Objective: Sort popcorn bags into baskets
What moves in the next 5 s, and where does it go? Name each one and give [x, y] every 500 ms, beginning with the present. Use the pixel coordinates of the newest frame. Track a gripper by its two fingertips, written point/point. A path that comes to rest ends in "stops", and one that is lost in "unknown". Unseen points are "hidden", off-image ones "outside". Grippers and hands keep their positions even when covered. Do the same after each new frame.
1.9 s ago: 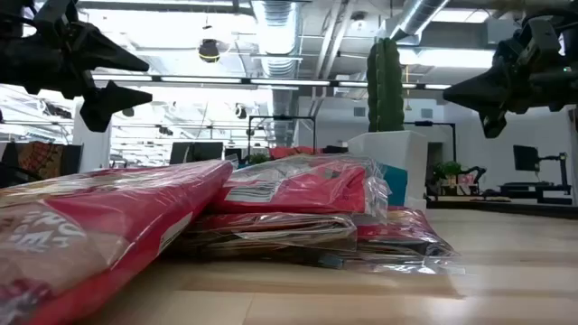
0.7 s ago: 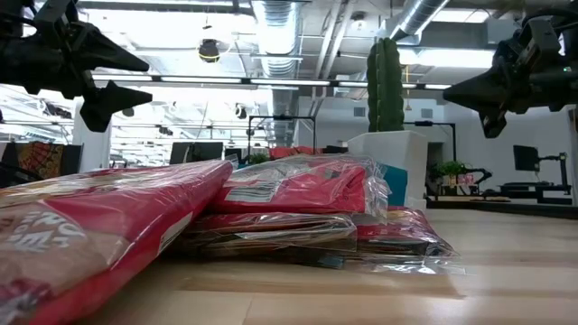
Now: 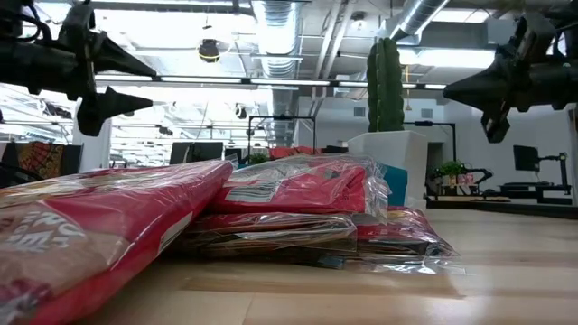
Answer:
red popcorn bag: [113, 183] [113, 183] [113, 183] [113, 183] [113, 183] hidden hidden [29, 189] [51, 168] [117, 139] [183, 106]
red popcorn bag: [90, 230] [90, 230] [90, 230] [90, 230] [90, 230] [98, 238] [107, 248] [106, 254] stops
red popcorn bag with barcode: [285, 187] [285, 187] [285, 187] [285, 187] [285, 187] [285, 187] [285, 187] [283, 187] [273, 186] stops
plastic-wrapped folded popcorn bag: [257, 235] [257, 235] [257, 235] [257, 235] [257, 235] [257, 235] [257, 235] [255, 234] [244, 231] stops
robot's left gripper: [152, 99]/[153, 73] [151, 71]/[147, 33] [86, 107]/[102, 85] outside/[2, 103] outside outside outside outside [35, 150]/[35, 150] [112, 133]/[112, 133] [185, 88]/[185, 88]

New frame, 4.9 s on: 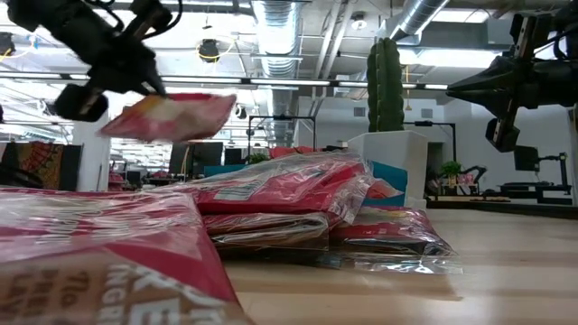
red popcorn bag: [170, 116] [230, 71] [278, 106] [283, 125] [288, 144] [291, 155] hidden hidden hidden hidden hidden
robot's left gripper: [173, 97]/[173, 97] [216, 57]/[216, 57] [280, 85]/[280, 85] [319, 130]/[319, 130] [325, 145]/[326, 144] [312, 148]/[328, 129] [235, 83]/[240, 63] [117, 40]/[129, 15] outside outside outside

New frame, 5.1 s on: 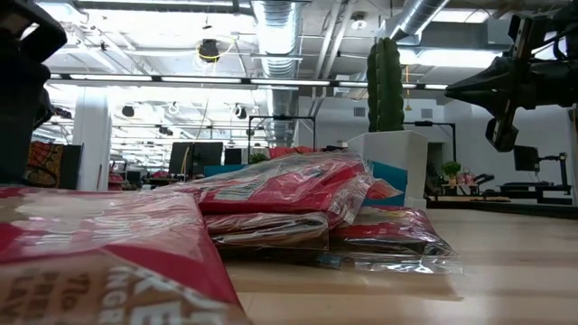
red popcorn bag: [45, 202] [47, 203] [42, 160] [55, 117] [140, 70] [217, 80] [277, 128] [269, 148] [267, 157] hidden hidden
red popcorn bag: [105, 258] [107, 260] [117, 263] [125, 265] stops
robot's left gripper: outside outside outside [59, 100]/[60, 99] [165, 66]/[166, 66] [230, 71]/[230, 71] [286, 113]/[286, 113] [283, 138]/[283, 137] [278, 149]/[280, 146] [257, 140]/[268, 123] [190, 50]/[204, 22]

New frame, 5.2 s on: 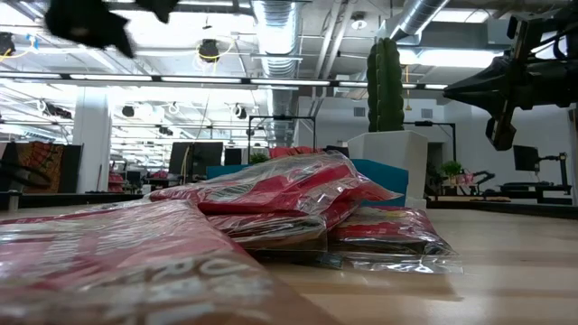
red popcorn bag: [128, 266] [128, 266] [132, 267] [146, 271] [124, 267] [85, 263] [82, 192] [117, 127] [127, 161] [92, 200] [84, 202]
plastic-wrapped folded popcorn bag: [244, 231] [244, 231] [244, 231] [244, 231] [241, 231] [224, 233] [216, 233] stops
robot's left gripper: [137, 54]/[165, 16] outside/[27, 84] [34, 183]/[44, 129] [14, 236]/outside [25, 272]/outside [15, 249]/[15, 249] [63, 87]/[63, 87] [167, 35]/[167, 35] [204, 54]/[204, 54] [144, 93]/[147, 83] [88, 187]/[116, 162]

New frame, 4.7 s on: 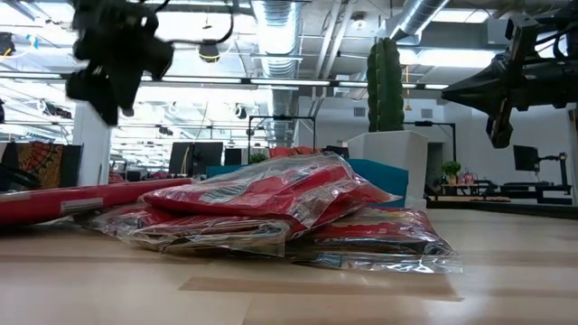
red popcorn bag: [83, 201] [84, 202] [84, 203] [92, 177] [148, 77] [220, 112] [292, 147] hidden hidden hidden hidden
red popcorn bag with barcode: [269, 189] [269, 189] [272, 189] [284, 189] stops
plastic-wrapped folded popcorn bag: [214, 233] [214, 233] [218, 233] [232, 235] stops
plastic-wrapped folded popcorn bag: [379, 237] [379, 237] [383, 238] [397, 240] stops
robot's left gripper: [118, 126]/[131, 107] [92, 202]/[121, 174] [95, 232]/[114, 210] [104, 197]/[106, 195] [194, 77]/[194, 76] [301, 93]/[302, 93] [330, 158]/[331, 156] [332, 158]/[346, 141] [268, 51]/[273, 21] [274, 74]/[259, 45] [310, 104]/[276, 74]

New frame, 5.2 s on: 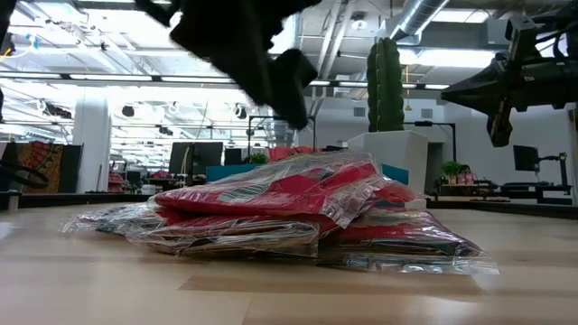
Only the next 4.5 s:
red popcorn bag with barcode: [284, 189] [284, 189] [305, 195] [282, 193] [265, 190] [263, 190] [263, 190] [268, 192] [256, 191] [226, 187]
plastic-wrapped folded popcorn bag: [232, 235] [232, 235] [269, 240] [255, 237] stops
plastic-wrapped folded popcorn bag: [397, 240] [397, 240] [441, 242] stops
robot's left gripper: [310, 122]/[273, 97] [317, 148]/[280, 137] [300, 211]/[264, 224] [285, 198]/[285, 198] [271, 146]/[271, 146] [240, 163]/[235, 161] [276, 167]/[250, 159] [272, 215]/[238, 202] [242, 208]/[240, 207] [232, 156]/[232, 156]

